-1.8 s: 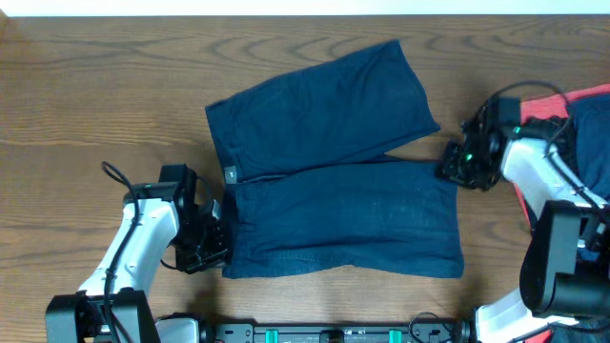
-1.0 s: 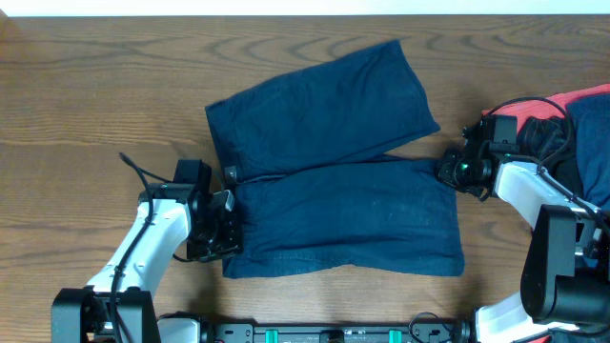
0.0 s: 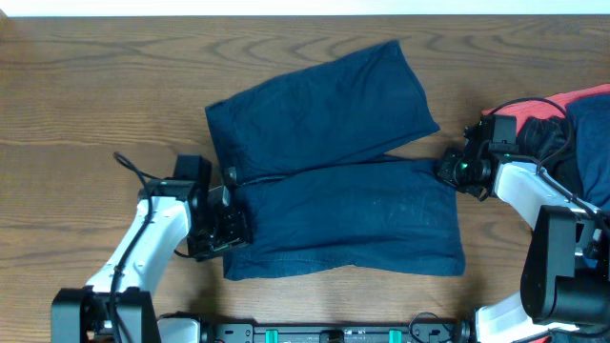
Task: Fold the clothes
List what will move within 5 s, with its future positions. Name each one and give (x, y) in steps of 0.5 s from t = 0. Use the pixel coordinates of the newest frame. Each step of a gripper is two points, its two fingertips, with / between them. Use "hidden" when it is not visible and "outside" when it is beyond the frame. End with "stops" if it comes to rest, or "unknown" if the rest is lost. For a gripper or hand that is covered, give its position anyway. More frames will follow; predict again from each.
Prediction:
navy blue shorts: (337, 170) (337, 173) (335, 175) (336, 177) (338, 177) (326, 156) (323, 149) stops
robot's left gripper: (226, 252)/(251, 243) (238, 276)/(239, 275) (225, 260)/(226, 259) (218, 226)/(239, 218) (238, 167)/(238, 167) (237, 103)/(238, 103) (202, 99)/(226, 95) (193, 157)/(218, 153) (178, 189)/(208, 181) (199, 206)/(214, 202) (180, 221)/(181, 221)
robot's right gripper: (436, 170)/(442, 174) (436, 170)/(442, 174) (436, 168)/(444, 173) (440, 160)/(456, 169) (448, 151)/(448, 151) (418, 158)/(419, 158) (426, 175)/(432, 177) (435, 164)/(436, 164) stops

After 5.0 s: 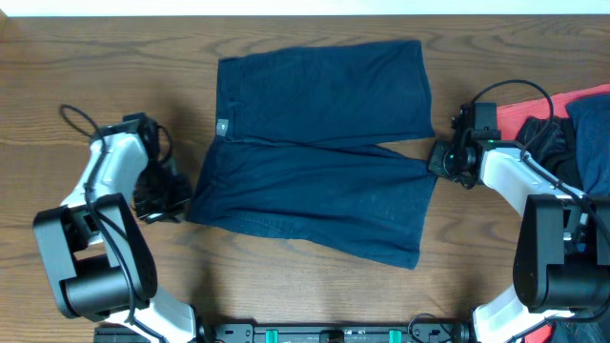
navy blue shorts: (319, 148) (320, 149) (321, 150) (321, 151) (322, 151) (323, 152) (323, 154) (316, 161) (306, 168) (306, 168) (311, 165)
robot's left gripper: (180, 221)/(181, 221) (175, 215)/(188, 209) (203, 199)/(221, 192) (219, 214)/(220, 214) (215, 215)/(220, 213) (212, 220)/(223, 216) (217, 220)/(218, 220) (203, 228)/(204, 228) (191, 234)/(207, 224) (183, 224)/(202, 214) (172, 212)/(195, 203)
robot's right gripper: (436, 166)/(439, 167) (428, 167)/(442, 171) (439, 187)/(455, 195) (429, 190)/(429, 190) (430, 192)/(445, 199) (416, 249)/(432, 257) (418, 272)/(418, 272) (426, 269)/(434, 273) (421, 240)/(438, 248) (398, 254)/(406, 257) (421, 224)/(422, 225)

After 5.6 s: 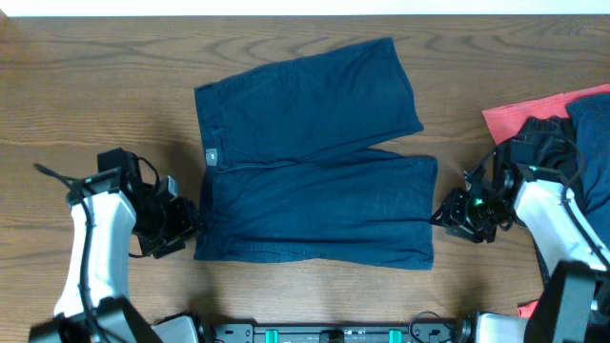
navy blue shorts: (316, 162) (316, 162) (316, 163) (316, 163) (316, 163) (311, 159) (299, 170) (303, 171) (287, 171) (274, 171) (276, 174)
robot's left gripper: (186, 244)/(208, 231) (200, 266)/(219, 250) (212, 256)/(213, 255) (212, 255)/(213, 255) (212, 256)/(213, 255) (204, 241)/(205, 240) (203, 258)/(204, 257) (194, 223)/(194, 222) (170, 188)/(171, 187) (139, 208)/(173, 185) (169, 203)/(198, 188)
robot's right gripper: (432, 221)/(446, 230) (431, 228)/(448, 237) (431, 233)/(450, 244) (413, 263)/(430, 275) (415, 267)/(415, 267) (439, 208)/(439, 208) (469, 146)/(469, 146) (417, 77)/(417, 77) (372, 74)/(373, 75) (388, 112)/(404, 119) (374, 165)/(381, 165)

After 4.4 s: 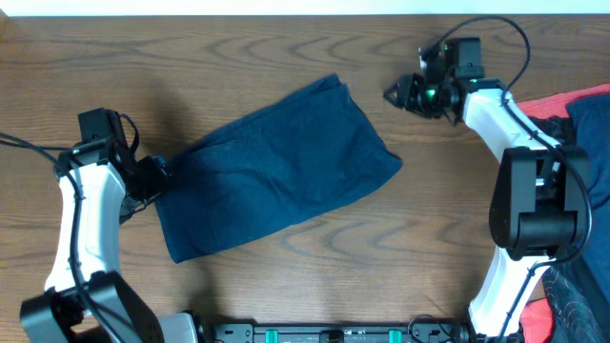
navy blue shorts: (274, 171) (274, 171) (287, 183) (302, 187) (303, 186) (307, 182) (313, 180) (316, 179) (316, 179) (316, 179) (303, 174)
robot's left gripper: (136, 208)/(170, 185) (166, 203)/(195, 187) (170, 201)/(198, 186) (181, 198)/(211, 185) (184, 195)/(214, 183) (184, 193)/(214, 181) (184, 185)/(213, 173) (191, 180)/(226, 169) (187, 157)/(219, 150) (202, 154)/(221, 151) (198, 152)/(199, 151)
robot's right gripper: (386, 97)/(400, 104) (377, 154)/(384, 155) (403, 201)/(405, 201) (414, 122)/(436, 126) (382, 134)/(395, 137) (383, 128)/(383, 128) (400, 98)/(400, 98) (409, 122)/(421, 125) (400, 155)/(400, 155) (405, 153)/(405, 153) (409, 157)/(409, 157)

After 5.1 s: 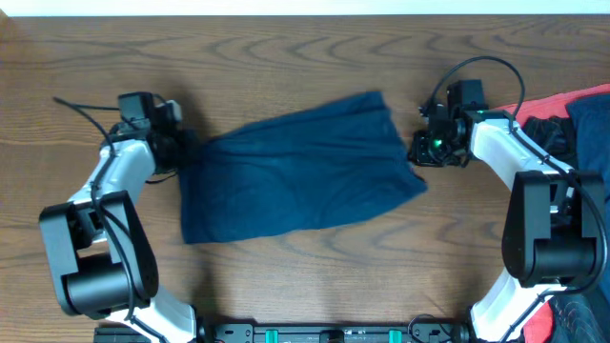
navy blue shorts: (300, 172) (294, 173) (301, 176) (303, 177) (304, 177) (305, 177) (305, 177) (309, 178) (314, 179) stops
robot's left gripper: (191, 152)/(195, 150) (182, 158)/(195, 152) (190, 158)/(196, 155) (177, 160)/(201, 151) (190, 195)/(216, 184) (198, 204)/(225, 194) (217, 205)/(245, 198) (219, 223)/(247, 216) (222, 220)/(248, 213) (225, 194)/(238, 192) (214, 197)/(233, 194)
robot's right gripper: (409, 156)/(416, 157) (412, 158)/(424, 160) (426, 200)/(427, 201) (428, 124)/(441, 127) (386, 116)/(397, 119) (374, 120)/(382, 123) (370, 108)/(370, 108) (388, 98)/(388, 98) (395, 121)/(402, 125) (405, 158)/(405, 158) (435, 155)/(443, 159)

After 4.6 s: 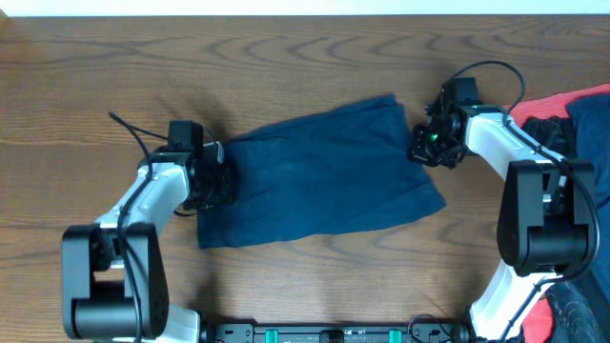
navy blue shorts: (318, 178) (318, 179) (317, 179) (315, 183) (311, 187) (311, 189) (312, 188) (312, 188) (312, 188) (311, 190) (324, 190)
robot's left gripper: (221, 199)/(233, 197) (218, 186)/(237, 182) (270, 207)/(280, 206) (256, 226)/(264, 225) (226, 222)/(235, 219) (249, 160)/(260, 158) (239, 180)/(249, 178) (216, 189)/(232, 188) (231, 188)/(242, 187) (229, 241)/(237, 239) (217, 191)/(234, 188)
robot's right gripper: (413, 157)/(413, 157) (432, 149)/(434, 150) (334, 192)/(334, 192) (374, 207)/(374, 207) (421, 182)/(421, 182) (339, 133)/(339, 133) (332, 148)/(332, 148) (420, 136)/(420, 136) (402, 168)/(402, 168) (411, 205)/(411, 205) (440, 220)/(440, 220)

